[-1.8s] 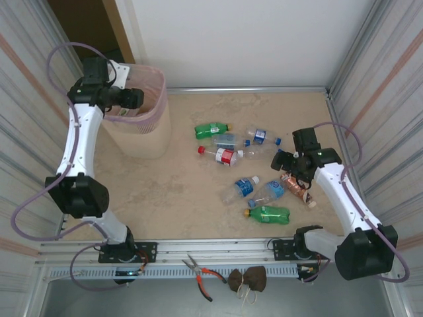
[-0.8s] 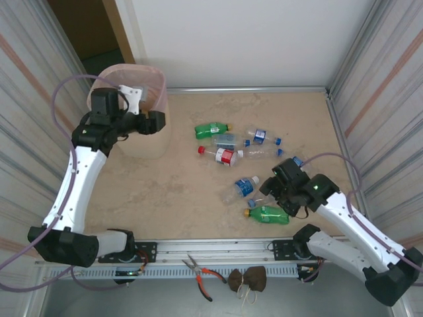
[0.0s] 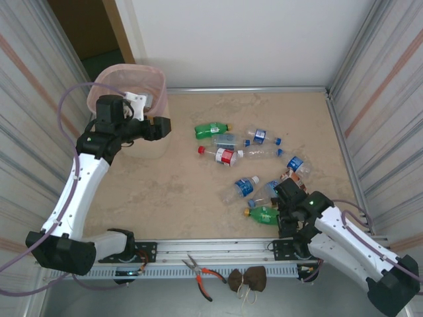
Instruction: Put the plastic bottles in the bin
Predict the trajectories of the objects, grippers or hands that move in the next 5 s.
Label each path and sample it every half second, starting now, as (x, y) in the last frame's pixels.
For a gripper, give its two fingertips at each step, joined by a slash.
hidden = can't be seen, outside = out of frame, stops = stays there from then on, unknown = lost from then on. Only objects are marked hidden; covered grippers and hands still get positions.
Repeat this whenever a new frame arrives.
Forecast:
green bottle with yellow cap: (268, 215) (265, 216) (269, 214) (276, 193) (277, 160) (274, 156) (272, 151) (269, 147) (267, 145) (257, 136) (191, 96)
robot's left gripper: (157, 120)/(172, 123) (160, 121)/(174, 124) (163, 121)/(177, 124) (169, 117)/(182, 121) (203, 119)/(213, 129) (241, 131)/(249, 147) (266, 139)/(271, 155) (270, 145)/(274, 157) (270, 146)/(273, 157) (256, 138)/(261, 148) (189, 95)/(198, 103)
robot's right gripper: (274, 208)/(279, 230) (275, 206)/(277, 224) (278, 205)/(280, 220) (283, 174)/(291, 188) (281, 138)/(292, 148) (271, 127)/(281, 135) (271, 125)/(281, 134) (271, 125)/(281, 134) (271, 126)/(281, 135) (272, 121)/(286, 133) (274, 122)/(288, 134)

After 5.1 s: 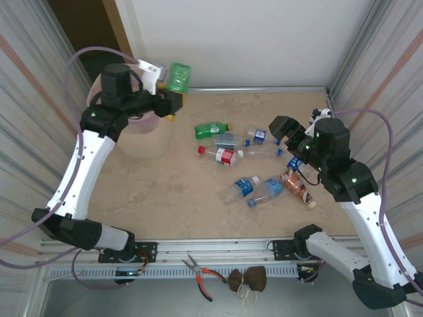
green bottle with yellow cap: (176, 88) (138, 77) (146, 86) (150, 97) (150, 105) hidden (143, 112) hidden hidden hidden hidden
robot's left gripper: (174, 90)/(185, 96) (136, 80)/(148, 81) (141, 92)/(152, 93) (149, 108)/(159, 108) (147, 119)/(160, 118) (141, 111)/(158, 111) (138, 100)/(152, 101) (133, 97)/(149, 98) (142, 107)/(156, 108) (152, 108)/(164, 110) (152, 109)/(165, 110)
robot's right gripper: (274, 122)/(288, 134) (273, 122)/(287, 134) (274, 122)/(288, 134) (274, 122)/(288, 134) (273, 123)/(288, 135) (275, 123)/(289, 135) (271, 127)/(286, 139) (266, 150)/(281, 163) (274, 176)/(286, 194) (268, 178)/(280, 196) (267, 179)/(278, 195)

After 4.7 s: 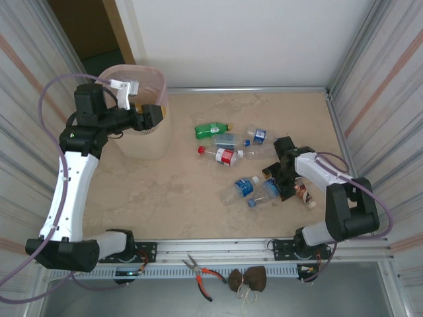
clear bottle with light blue label and blue cap: (267, 191) (268, 189) (268, 188) (269, 160) (261, 145) (258, 145) (258, 144) (256, 138) (230, 118) (187, 99) (162, 100)
robot's left gripper: (152, 109)/(165, 110) (152, 109)/(165, 111) (155, 110)/(167, 112) (186, 119)/(197, 123) (233, 139)/(244, 147) (252, 144)/(261, 153) (259, 148)/(264, 155) (258, 147)/(263, 153) (228, 125)/(235, 131) (164, 98)/(175, 103) (126, 94)/(140, 99)
robot's right gripper: (267, 179)/(279, 195) (267, 180)/(277, 194) (271, 176)/(279, 189) (274, 144)/(283, 156) (268, 127)/(277, 137) (264, 126)/(273, 136) (263, 126)/(272, 136) (262, 124)/(277, 140) (273, 120)/(288, 137) stops

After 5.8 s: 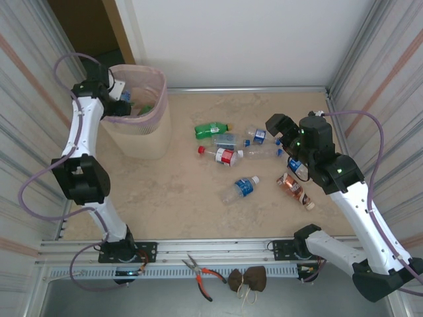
clear bottle with light blue label and blue cap: (123, 100) (122, 110) hidden hidden hidden hidden hidden hidden hidden hidden hidden
clear bottle with dark blue label and white cap: (240, 190) (240, 190) (240, 190) (240, 190) (240, 190) (240, 190) (240, 190) (240, 188) (241, 184) (242, 175) (242, 160)
robot's left gripper: (113, 111)/(126, 113) (113, 123)/(128, 125) (108, 115)/(127, 117) (113, 108)/(132, 109) (128, 105)/(143, 107) (136, 109)/(148, 111) (137, 111)/(148, 113) (137, 112)/(148, 113) (137, 113)/(147, 114) (152, 117)/(162, 120) (186, 122)/(194, 132)
robot's right gripper: (272, 121)/(287, 138) (271, 121)/(286, 138) (270, 121)/(286, 138) (261, 131)/(279, 146) (251, 152)/(267, 168) (252, 177)/(262, 191) (257, 173)/(264, 184) (253, 174)/(259, 182) (254, 174)/(258, 179) (258, 159)/(261, 164) (253, 133)/(257, 134)

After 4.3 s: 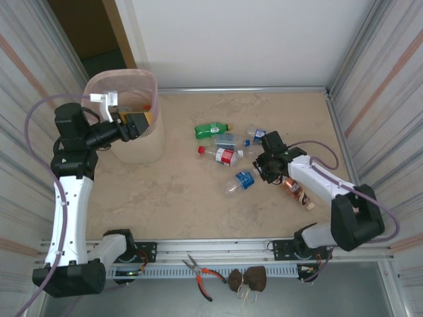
clear bottle with dark blue label and white cap: (241, 182) (243, 166) (239, 150) (233, 142) (232, 142) (226, 134) (206, 117) (140, 83) (117, 81) (116, 98) (116, 102)
robot's left gripper: (141, 114)/(151, 116) (174, 120)/(183, 128) (205, 127)/(210, 141) (234, 136)/(235, 157) (239, 142)/(239, 157) (238, 141)/(238, 156) (208, 115)/(215, 127) (139, 89)/(151, 88) (117, 90)/(127, 79) (124, 102)/(126, 89) (125, 100)/(123, 84)
robot's right gripper: (257, 167)/(260, 173) (255, 144)/(260, 147) (250, 122)/(254, 121) (245, 117)/(249, 112) (244, 118)/(247, 113) (245, 123)/(255, 110) (255, 124)/(269, 109) (255, 124)/(269, 109) (255, 123)/(270, 109) (258, 128)/(274, 115) (265, 130)/(281, 118)

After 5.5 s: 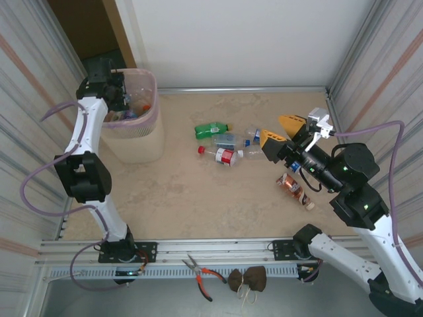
brown coffee bottle: (295, 190) (295, 190) (295, 190) (295, 190) (295, 190) (295, 190) (295, 190) (295, 189) (295, 188) (278, 172) (262, 155)
robot's left gripper: (125, 101)/(122, 81) (120, 91)/(117, 74) (123, 86)/(124, 71) (128, 83)/(135, 73) (136, 102)/(146, 97) (137, 109)/(147, 106) (138, 109)/(148, 106) (139, 108)/(148, 105) (139, 109)/(149, 106) (157, 108)/(166, 110) (193, 115)/(201, 128)
robot's right gripper: (263, 130)/(279, 118) (263, 130)/(279, 118) (262, 125)/(281, 119) (274, 132)/(296, 131) (268, 169)/(287, 157) (277, 183)/(293, 170) (276, 187)/(289, 175) (278, 186)/(290, 176) (278, 181)/(288, 174) (261, 159)/(272, 153) (248, 143)/(258, 136)

